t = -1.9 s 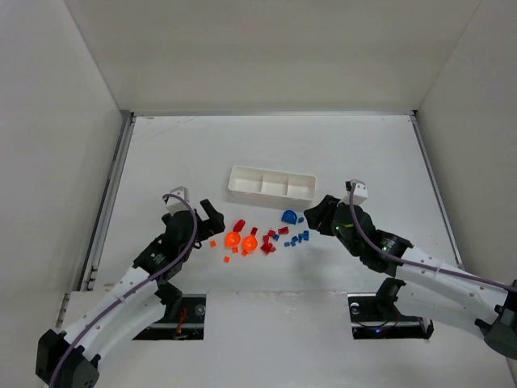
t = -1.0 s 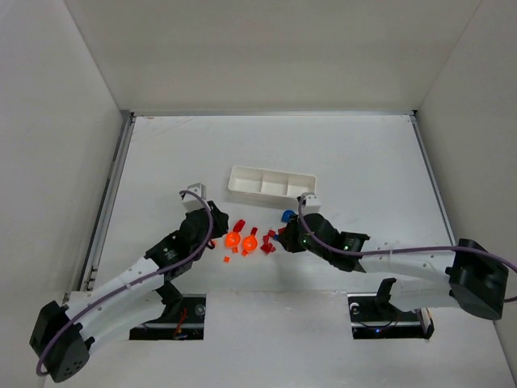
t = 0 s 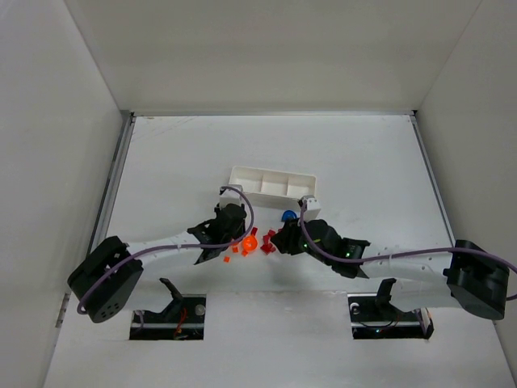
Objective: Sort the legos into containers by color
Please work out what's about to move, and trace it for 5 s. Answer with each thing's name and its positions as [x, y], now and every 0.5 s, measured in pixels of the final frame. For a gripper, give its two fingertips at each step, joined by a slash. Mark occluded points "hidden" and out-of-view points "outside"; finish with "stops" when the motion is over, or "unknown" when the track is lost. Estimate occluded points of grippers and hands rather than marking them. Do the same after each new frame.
large rounded red lego: hidden hidden [253, 202] [268, 189] [278, 183] hidden hidden [277, 192] stops
robot's left gripper: [235, 220]/[242, 221] [238, 216]/[241, 216] [245, 202]/[247, 202] [273, 176]/[276, 176] [276, 176]/[278, 176] [274, 180]/[276, 180] [273, 180]/[277, 180] [258, 186]/[267, 186] [232, 212]/[242, 212] [215, 236]/[223, 235] [219, 239]/[227, 238]
robot's right gripper: [271, 238]/[278, 236] [276, 238]/[283, 236] [295, 224]/[296, 224] [304, 223]/[305, 223] [309, 223]/[311, 224] [308, 228]/[310, 228] [303, 228]/[308, 229] [289, 230]/[300, 230] [277, 231]/[289, 229] [259, 237]/[265, 236] [251, 240]/[256, 239]

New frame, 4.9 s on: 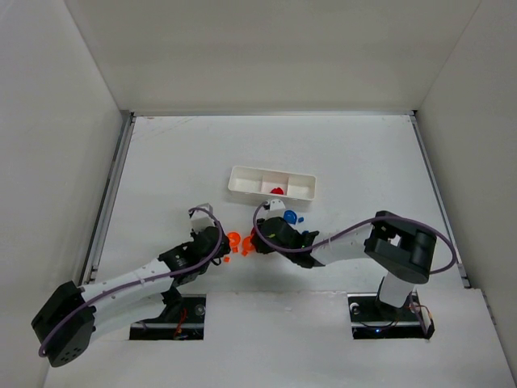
round orange lego: [250, 243] [273, 204] [296, 193] stops
round orange lego: [233, 239] [233, 239] [233, 239] [233, 239] [239, 230] [262, 206] [301, 186] [302, 190] stops
robot's left gripper: [219, 240]/[227, 238] [223, 237]/[230, 236] [225, 238]/[232, 236] [224, 238]/[231, 236] [226, 237]/[229, 236] [234, 221]/[236, 221] [282, 185]/[283, 185] [297, 184]/[301, 183] [280, 204]/[285, 205] [279, 217]/[285, 218] [282, 215]/[284, 216]
robot's right gripper: [252, 239]/[255, 238] [264, 216]/[264, 216] [311, 181]/[311, 181] [309, 183]/[316, 184] [316, 191]/[324, 193] [325, 195]/[332, 197] [343, 199]/[346, 200] [338, 200]/[344, 203] [308, 216]/[317, 217] [306, 217]/[314, 218] [302, 217]/[312, 218]

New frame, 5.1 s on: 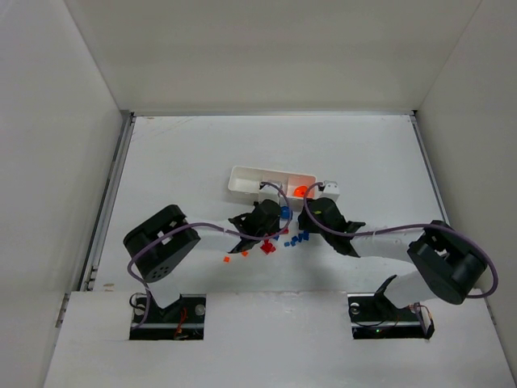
blue arch lego: [285, 213] [278, 207] [253, 175] [248, 182] stops
robot's left gripper: [278, 216]/[279, 216] [269, 210]/[270, 210] [246, 181]/[247, 181] [239, 183]/[246, 182] [209, 212]/[217, 210] [203, 232]/[209, 230] [205, 240]/[212, 238] [208, 240]/[215, 238] [208, 246]/[218, 243] [211, 248]/[219, 247] [212, 242]/[217, 241]
robot's right gripper: [299, 217]/[309, 218] [297, 217]/[307, 217] [297, 217]/[305, 217] [298, 217]/[301, 217] [284, 206]/[287, 206] [251, 180]/[256, 180] [253, 189]/[263, 189] [247, 243]/[257, 240] [248, 255]/[257, 251] [247, 259]/[256, 255] [242, 260]/[251, 255]

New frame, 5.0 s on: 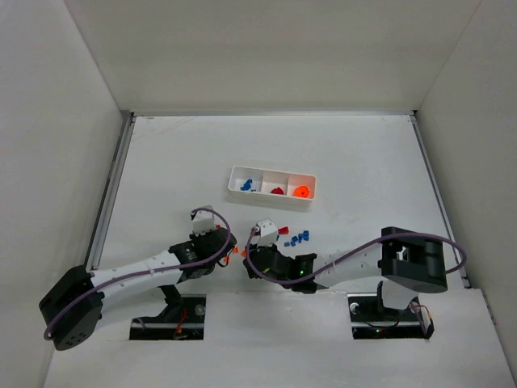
robot's left gripper: [213, 245]/[217, 244] [199, 205]/[202, 203] [203, 201]/[207, 199] [208, 198]/[211, 196] [259, 181]/[263, 180] [295, 181]/[301, 180] [271, 188]/[279, 187] [241, 219]/[251, 219] [245, 231]/[255, 232] [253, 229]/[257, 229] [253, 203]/[257, 203]
robot's right gripper: [244, 261]/[253, 256] [234, 246]/[243, 242] [233, 246]/[240, 243] [235, 247]/[238, 245] [282, 220]/[285, 220] [327, 197]/[329, 197] [308, 192]/[311, 193] [301, 178]/[309, 179] [284, 201]/[288, 200] [279, 224]/[289, 223] [279, 230]/[292, 229]

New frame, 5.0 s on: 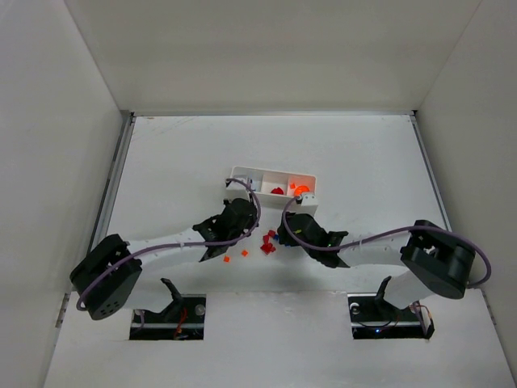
red lego brick: hidden [284, 230] [283, 229] [283, 229] [282, 227] [284, 221] [283, 196] [275, 190] stops
robot's left gripper: [251, 208]/[256, 209] [271, 180]/[276, 180] [270, 184]/[279, 184] [240, 196]/[250, 195] [200, 219]/[211, 215] [200, 228]/[212, 224] [208, 227]/[219, 224] [213, 226]/[221, 224] [219, 225]/[222, 224] [253, 188]/[256, 188] [278, 177]/[282, 177]
robot's right gripper: [278, 229]/[291, 228] [280, 231]/[290, 230] [283, 230]/[287, 230] [284, 228]/[294, 227] [282, 227]/[289, 227] [284, 224]/[289, 224] [286, 189]/[290, 190] [282, 182]/[291, 182] [270, 237]/[274, 236] [267, 248]/[277, 245] [261, 254]/[274, 249]

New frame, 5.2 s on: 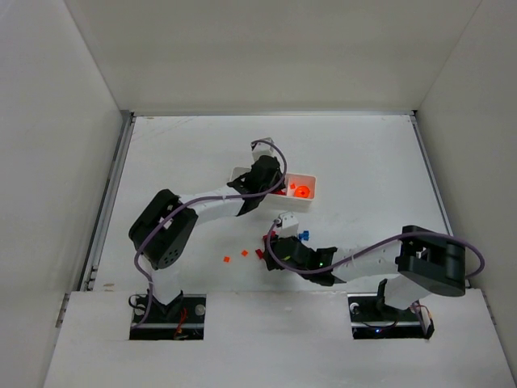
red lego brick: [259, 254] [259, 254] hidden [269, 219] hidden hidden [284, 191] stops
red lego brick: [266, 239] [266, 239] [266, 239] [266, 239] hidden hidden hidden hidden hidden [269, 183] [269, 183]
small red lego: hidden hidden hidden [269, 246] [269, 246] hidden hidden [258, 256] [258, 256] hidden hidden
robot's left gripper: [280, 178]/[283, 177] [266, 179]/[277, 177] [239, 193]/[249, 190] [244, 218]/[253, 217] [257, 237]/[266, 238] [263, 237]/[273, 239] [266, 236]/[271, 237] [260, 212]/[265, 212] [268, 178]/[274, 177] [247, 180]/[256, 179] [226, 210]/[235, 209]
robot's right gripper: [263, 254]/[277, 249] [263, 254]/[273, 251] [255, 256]/[259, 254] [275, 212]/[278, 212] [274, 183]/[283, 183] [275, 198]/[285, 197] [280, 218]/[289, 217] [286, 226]/[295, 226] [274, 246]/[283, 244] [254, 252]/[263, 249] [258, 254]/[261, 253]

